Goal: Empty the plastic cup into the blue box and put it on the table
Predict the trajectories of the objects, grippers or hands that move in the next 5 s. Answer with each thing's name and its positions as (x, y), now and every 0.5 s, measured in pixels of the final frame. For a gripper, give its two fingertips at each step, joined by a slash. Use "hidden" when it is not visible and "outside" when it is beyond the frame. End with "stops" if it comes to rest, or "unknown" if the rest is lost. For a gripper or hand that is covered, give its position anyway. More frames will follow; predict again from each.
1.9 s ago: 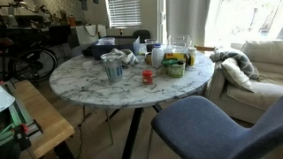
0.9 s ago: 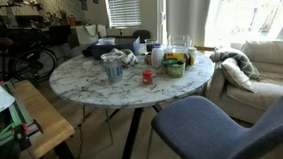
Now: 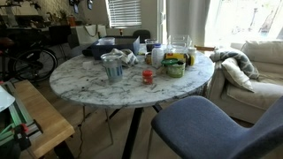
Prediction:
translucent plastic cup: (107, 47) (107, 47) (107, 47) (107, 47) (107, 47) (107, 47) (107, 47) (106, 46) (101, 36) (97, 24) (94, 18)
gripper: (90, 9)/(78, 13) (97, 21)/(85, 23) (100, 22)/(88, 24) (110, 32)/(99, 34) (109, 39)/(97, 39) (104, 42)/(94, 41) (104, 42)/(101, 42) (103, 39)/(102, 39) (94, 27)/(94, 26) (92, 13)/(91, 13) (92, 7)/(91, 6)

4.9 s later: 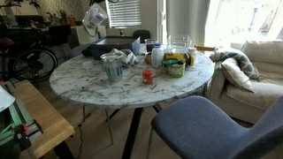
translucent plastic cup: (94, 17) (95, 20) (98, 22) (99, 24) (99, 25) (94, 23) (91, 17) (91, 16) (91, 16) (91, 17) (92, 19)
gripper: (91, 7)/(91, 7) (94, 11)/(94, 10) (99, 14)/(99, 13) (102, 16)/(102, 16) (103, 19)/(103, 19) (99, 18)/(98, 17) (97, 13)/(97, 12) (98, 13)/(98, 12) (98, 13)/(98, 12) (96, 12)/(96, 12) (95, 13)/(95, 12)

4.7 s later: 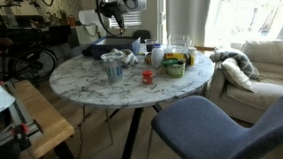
translucent plastic cup: (91, 18) (92, 20) (94, 22) (96, 24) (103, 23) (114, 23) (114, 28) (102, 27) (94, 29) (99, 40) (103, 49)
gripper: (96, 13)/(95, 12) (95, 13)/(94, 13) (93, 16)/(93, 15) (92, 16)/(91, 16) (99, 15)/(98, 15) (108, 17)/(107, 17) (108, 20)/(107, 21) (94, 14)/(94, 14) (89, 17)/(89, 17) (96, 30)/(96, 30) (105, 40)/(105, 40)

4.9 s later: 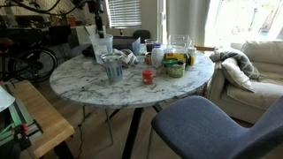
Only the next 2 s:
translucent plastic cup: (102, 49) (104, 52) (107, 55) (108, 57) (108, 57)
gripper: (103, 38)/(103, 38) (111, 44)/(111, 44) (114, 46)/(115, 46) (112, 39)/(112, 40) (104, 26)/(99, 29)

